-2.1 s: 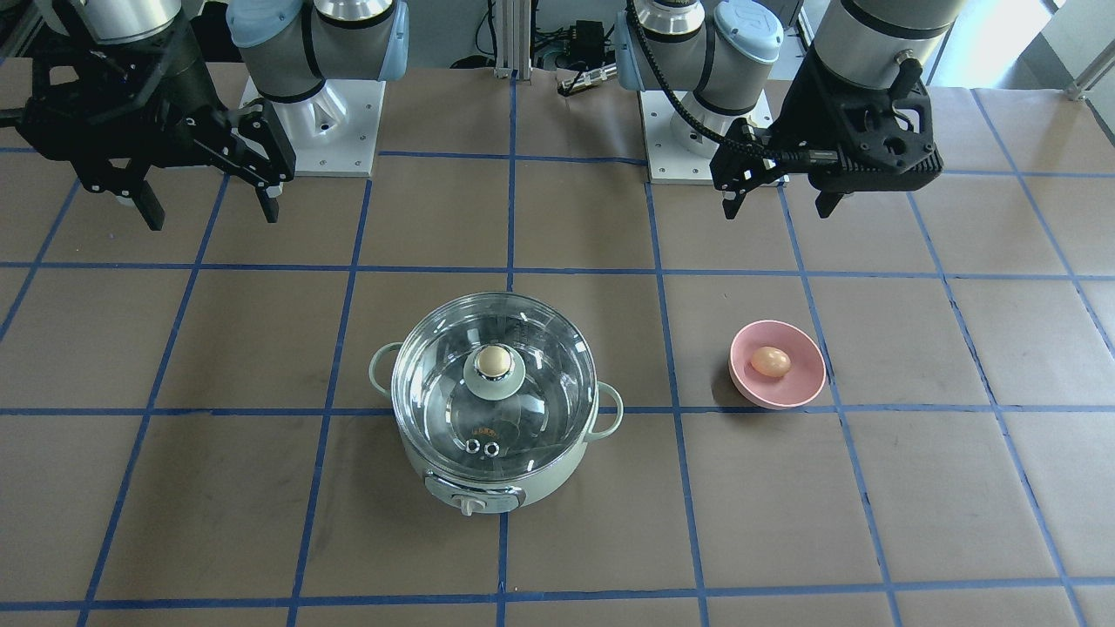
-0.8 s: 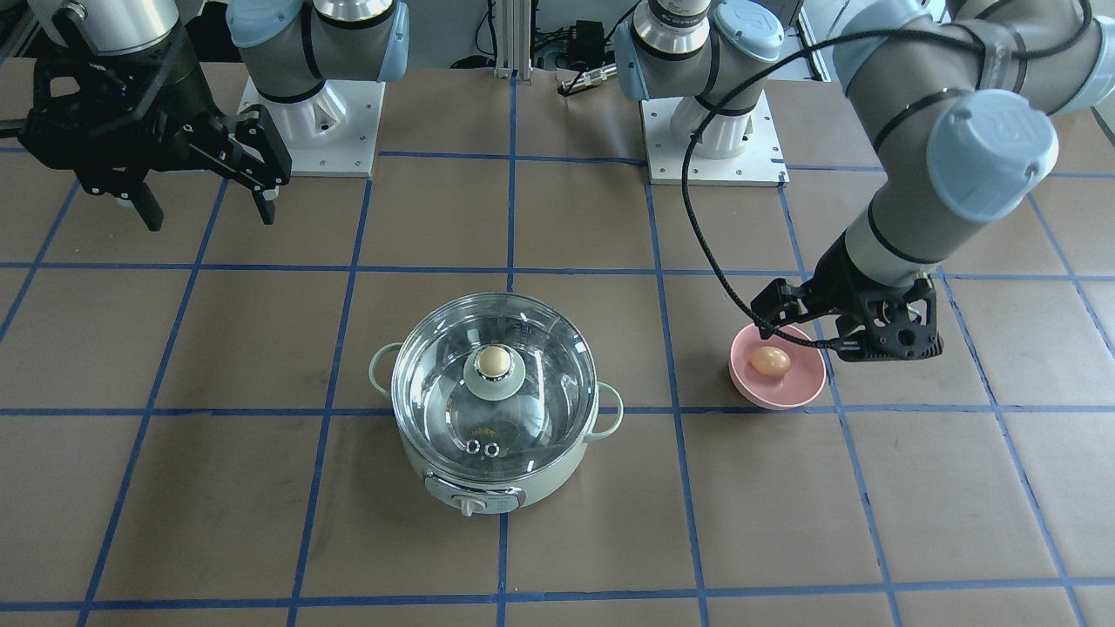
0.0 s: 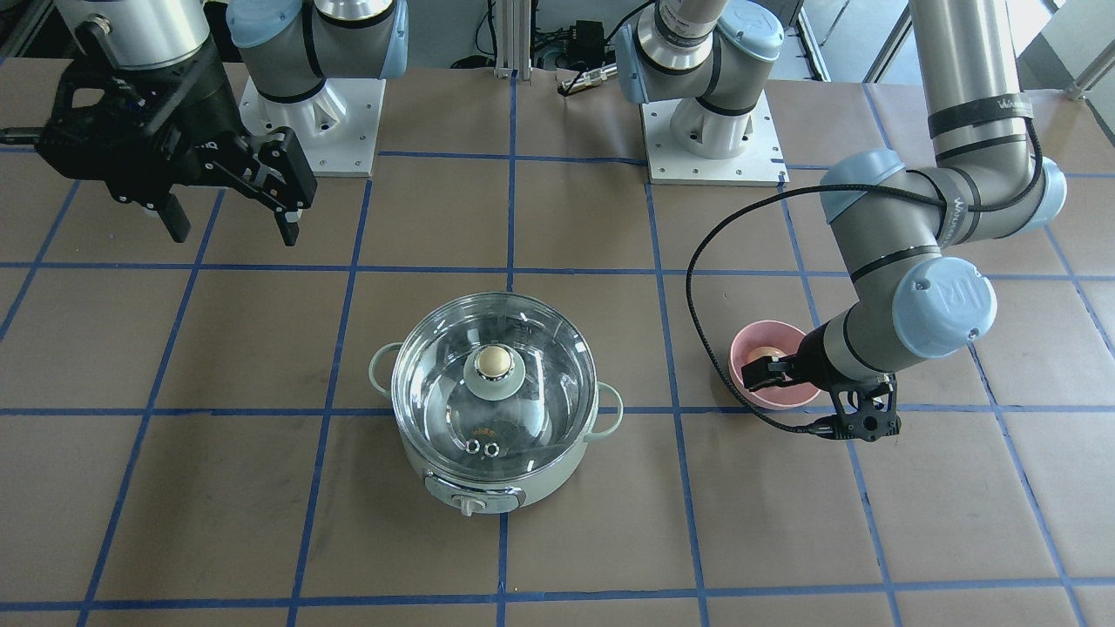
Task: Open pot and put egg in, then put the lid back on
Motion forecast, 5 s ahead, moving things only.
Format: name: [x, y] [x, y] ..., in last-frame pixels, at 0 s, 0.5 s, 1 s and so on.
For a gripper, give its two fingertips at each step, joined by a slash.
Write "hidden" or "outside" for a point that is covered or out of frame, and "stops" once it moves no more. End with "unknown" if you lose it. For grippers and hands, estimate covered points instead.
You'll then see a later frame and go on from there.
glass pot lid with knob: [495, 383] [495, 383] [495, 383] [495, 383] [495, 383] [489, 383] [439, 382] [310, 376] [227, 378] [162, 383] [144, 385]
brown egg: [770, 362] [770, 362] [770, 362] [770, 362] [770, 362] [770, 361] [763, 354] [739, 348] [655, 366] [548, 394] [511, 404]
robot's left gripper: [813, 380]/[752, 385] [807, 358]/[750, 364] [802, 352]/[746, 357] [794, 356]/[740, 361] [785, 358]/[741, 362] [781, 360]/[743, 363] [798, 357]/[759, 361] [772, 351]/[727, 355] [657, 356]/[606, 357] [549, 381]/[500, 379] [525, 396]/[478, 395]
robot's right gripper: [289, 242]/[188, 237] [410, 308]/[319, 299] [496, 353]/[415, 337] [532, 367]/[456, 353] [524, 372]/[465, 361] [513, 370]/[474, 363] [466, 352]/[422, 346] [330, 346]/[281, 343] [206, 355]/[153, 357] [166, 359]/[112, 361] [146, 360]/[92, 363]

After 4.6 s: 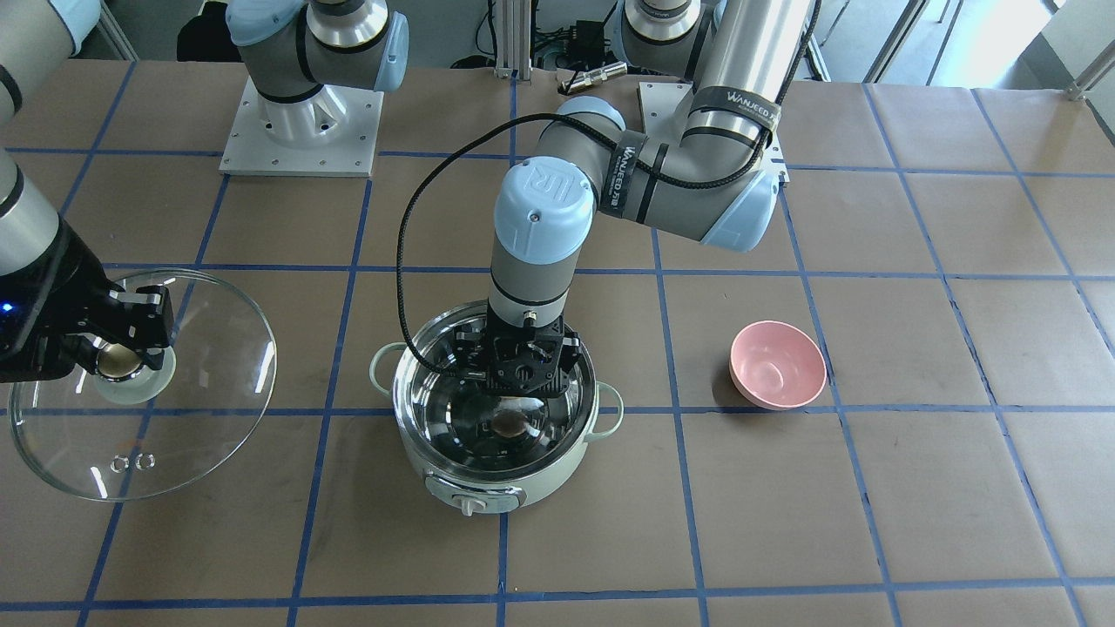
glass pot lid with knob: [143, 385] [145, 385] [147, 385] [152, 385] [184, 384] [301, 378] [418, 373] [480, 377] [501, 382] stops
robot's left gripper: [534, 385]/[486, 383] [524, 398]/[478, 397] [531, 395]/[468, 393] [536, 365]/[464, 362] [600, 272]/[520, 270] [709, 200]/[628, 197] [806, 182]/[724, 187] stops
robot's right gripper: [154, 359]/[100, 362] [147, 360]/[93, 363] [150, 359]/[96, 362] [157, 359]/[104, 362] [176, 358]/[123, 359] [288, 351]/[238, 346] [432, 345]/[387, 338] [515, 358]/[474, 350] [518, 367]/[479, 357] stops

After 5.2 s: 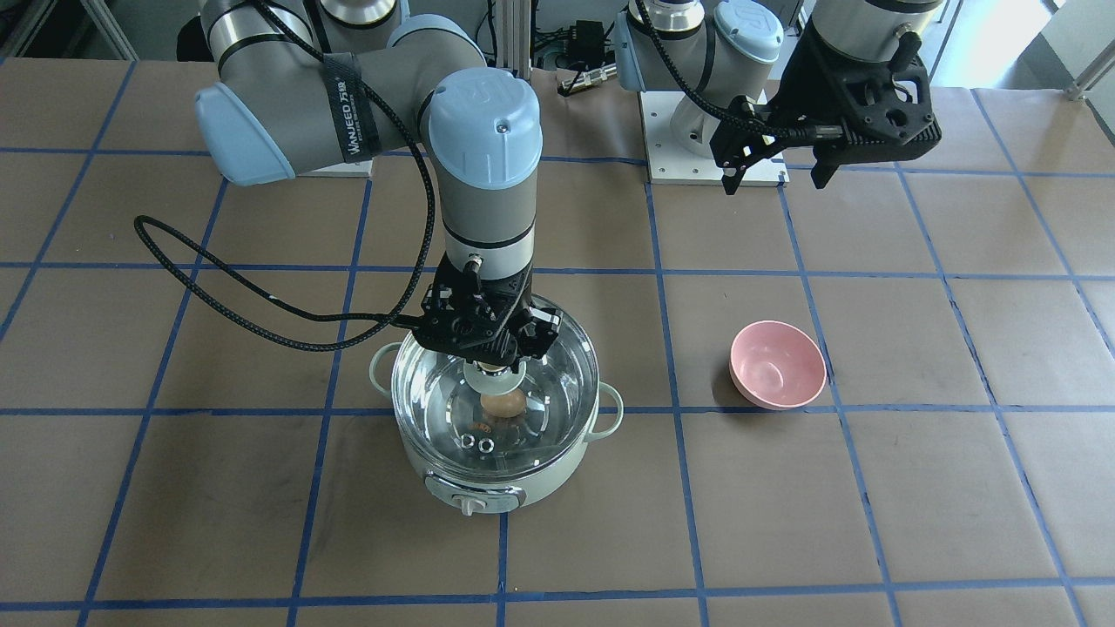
robot's right gripper: [512, 367]/[473, 358] [513, 369]/[474, 359] [516, 369]/[471, 358] [511, 375]/[449, 362] [383, 329]/[303, 323] [292, 216]/[190, 220] [285, 195]/[181, 200] [288, 200]/[187, 205] [276, 205]/[175, 209] [263, 206]/[162, 208] [281, 204]/[182, 210]

